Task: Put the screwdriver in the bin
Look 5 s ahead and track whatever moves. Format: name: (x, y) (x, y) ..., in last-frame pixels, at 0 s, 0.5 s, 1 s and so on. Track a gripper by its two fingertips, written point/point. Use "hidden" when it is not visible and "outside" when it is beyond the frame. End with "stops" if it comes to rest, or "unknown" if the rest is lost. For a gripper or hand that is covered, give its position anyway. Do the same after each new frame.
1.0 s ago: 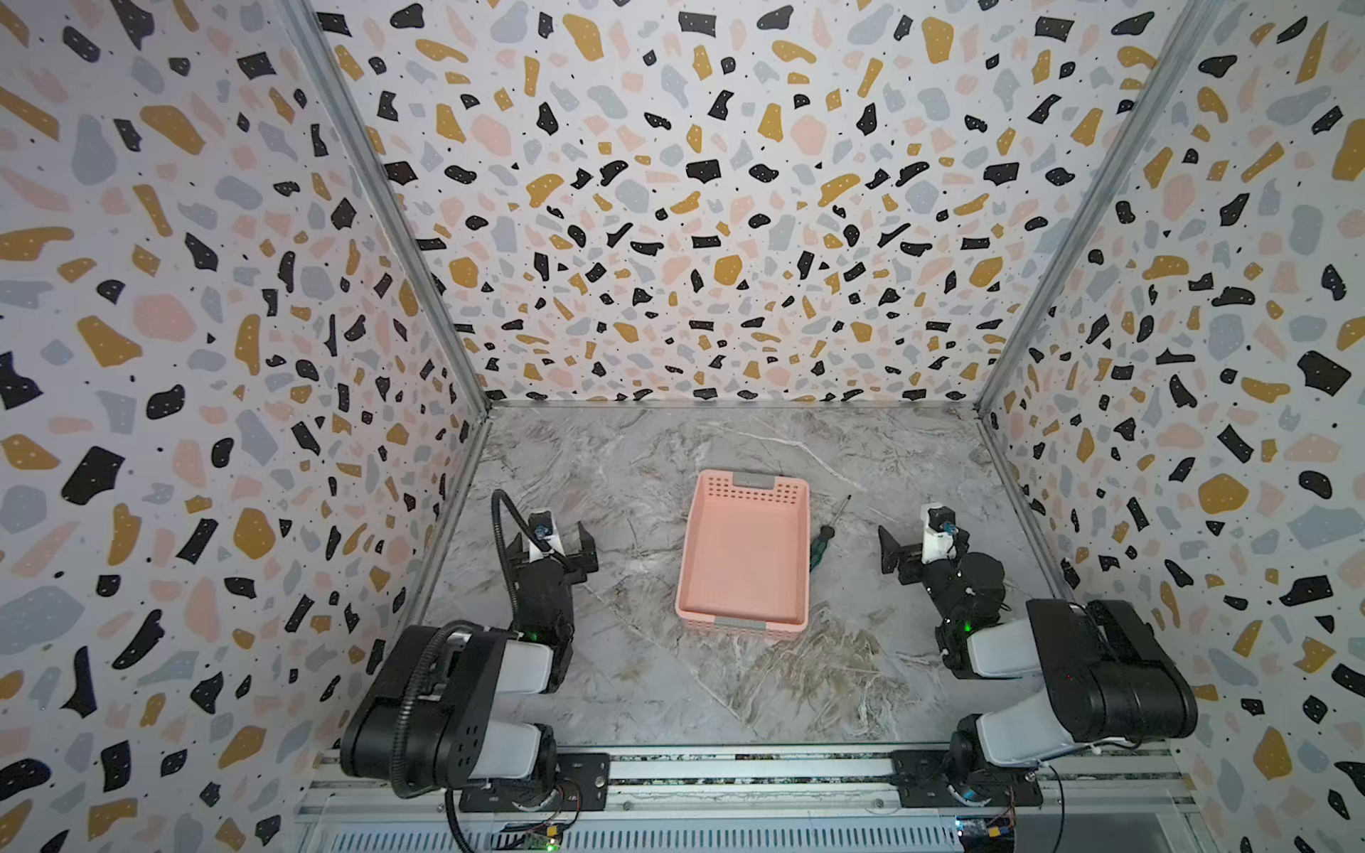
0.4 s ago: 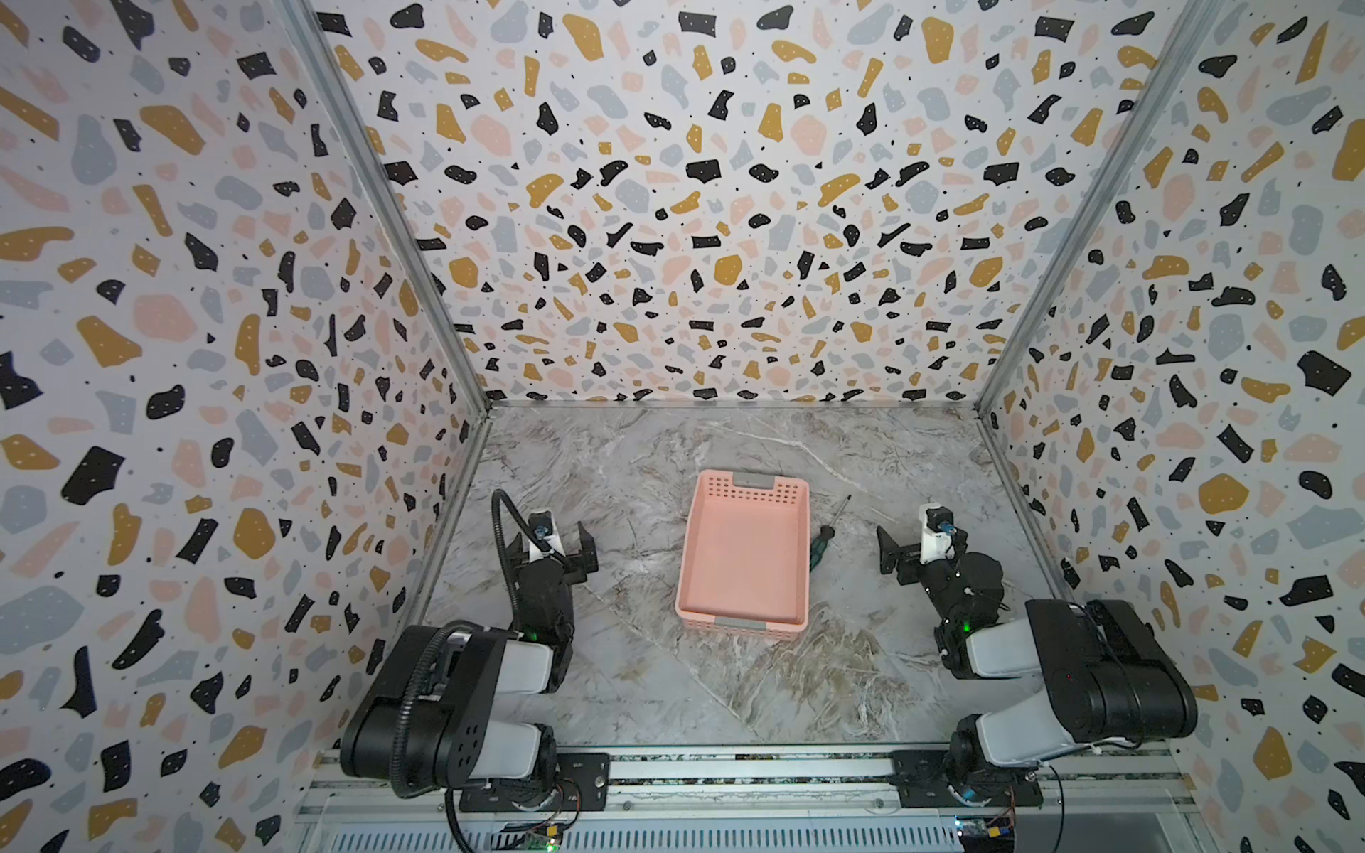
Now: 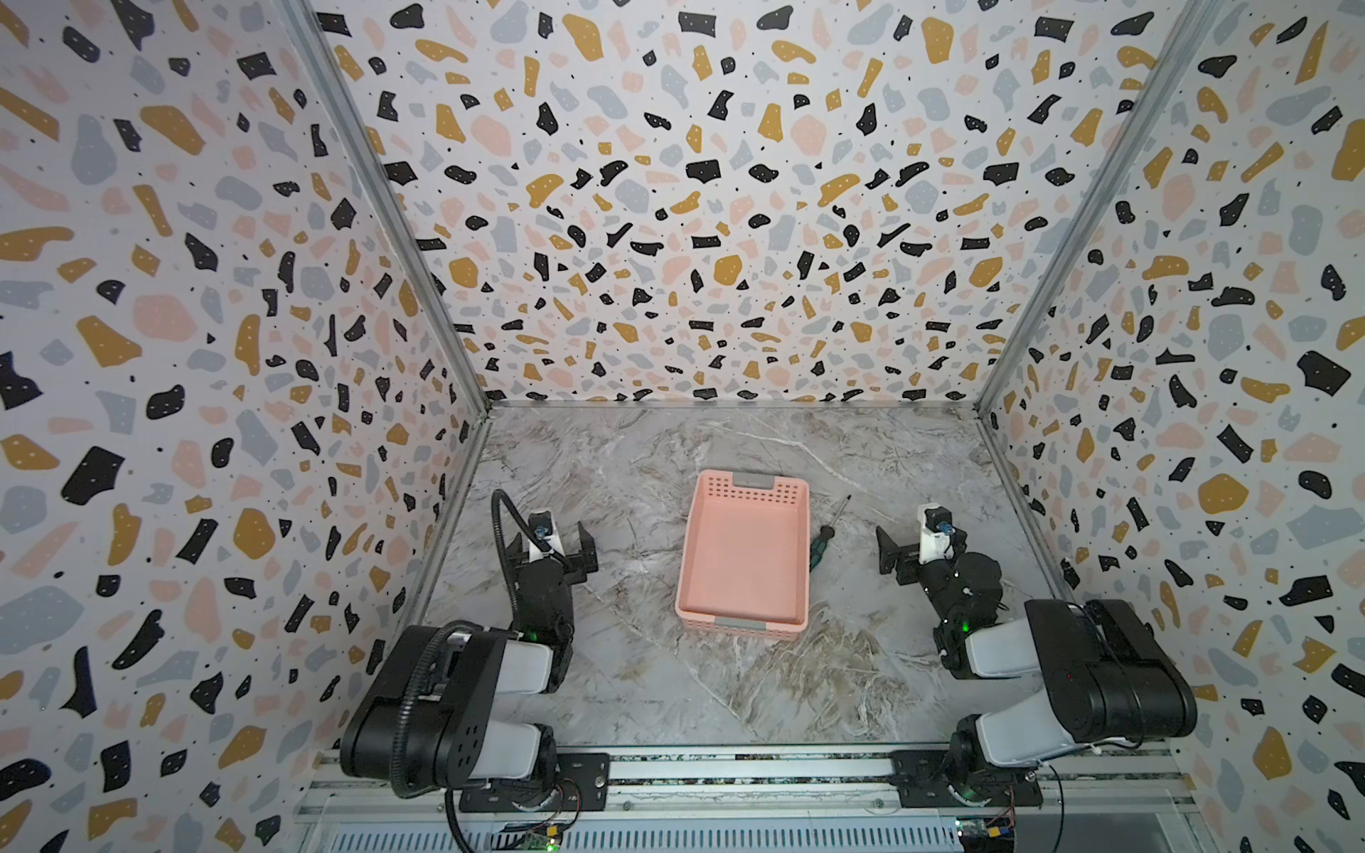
green-handled screwdriver: (825, 535) (825, 535) (825, 535) (825, 535) (825, 535) (827, 539) (850, 521) (807, 502) (765, 530) (755, 546) (755, 548)
left gripper: (520, 531)/(580, 522) (485, 463)/(545, 439) (490, 440)/(548, 418) (505, 428)/(560, 413) (520, 416)/(573, 408) stops
right gripper: (879, 527)/(943, 525) (905, 459)/(964, 462) (886, 468)/(934, 475) (854, 497)/(890, 506) (823, 525)/(847, 538) (819, 533)/(835, 542) (840, 514)/(856, 523) (797, 503)/(816, 506) (753, 533)/(775, 534) (740, 550)/(768, 550) (738, 550)/(772, 550)

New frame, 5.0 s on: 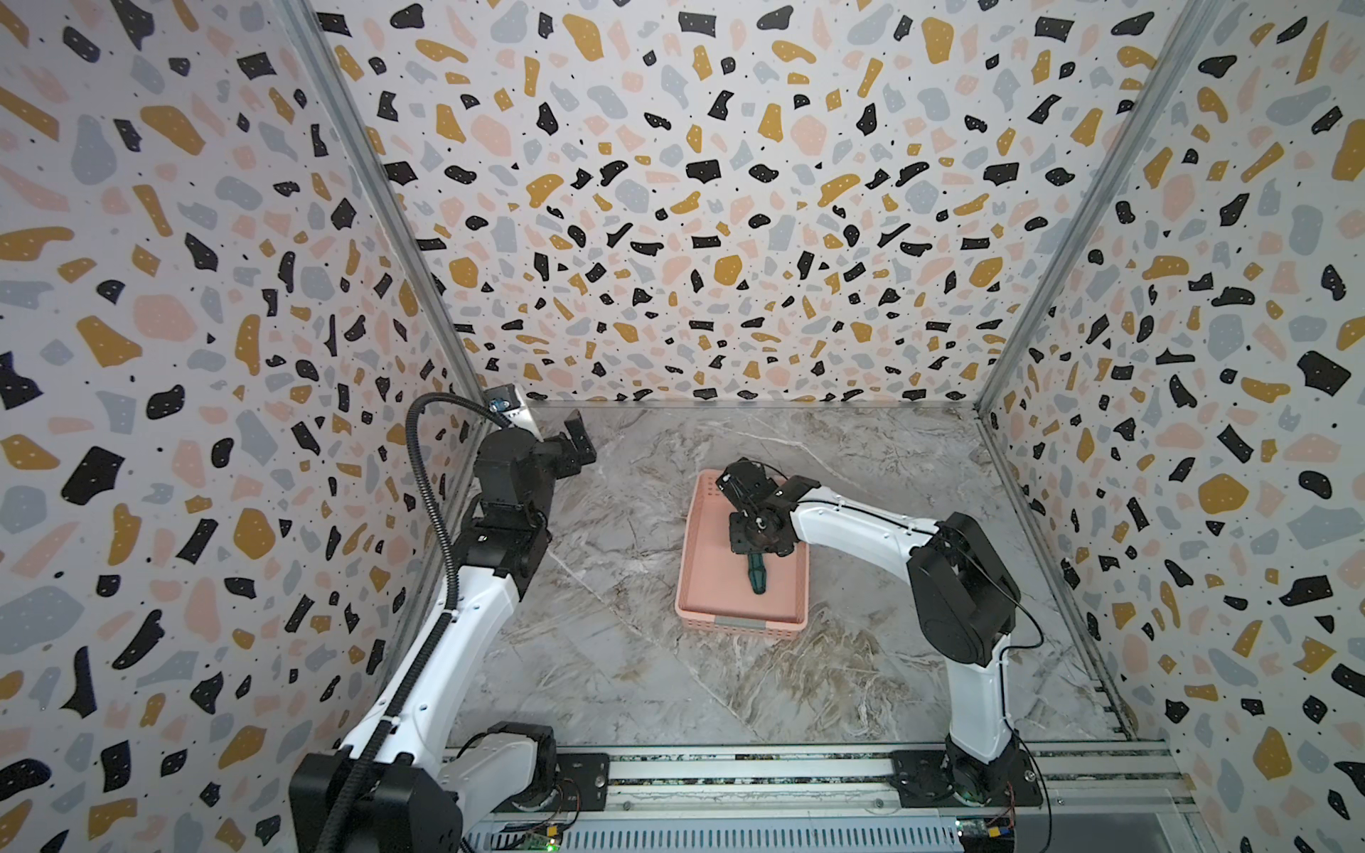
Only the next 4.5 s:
left gripper: (525, 416)/(578, 412) (525, 416)/(580, 412) (522, 427)/(578, 422) (516, 453)/(577, 447) (511, 467)/(576, 460) (513, 491)/(577, 483) (516, 513)/(578, 502) (515, 519)/(576, 508) (513, 533)/(573, 523) (517, 533)/(577, 524)
right gripper: (738, 550)/(772, 550) (732, 505)/(768, 505) (796, 456)/(837, 453) (855, 468)/(906, 467) (885, 504)/(943, 504) (904, 516)/(965, 517) (895, 523)/(959, 523) (885, 529)/(949, 527) stops

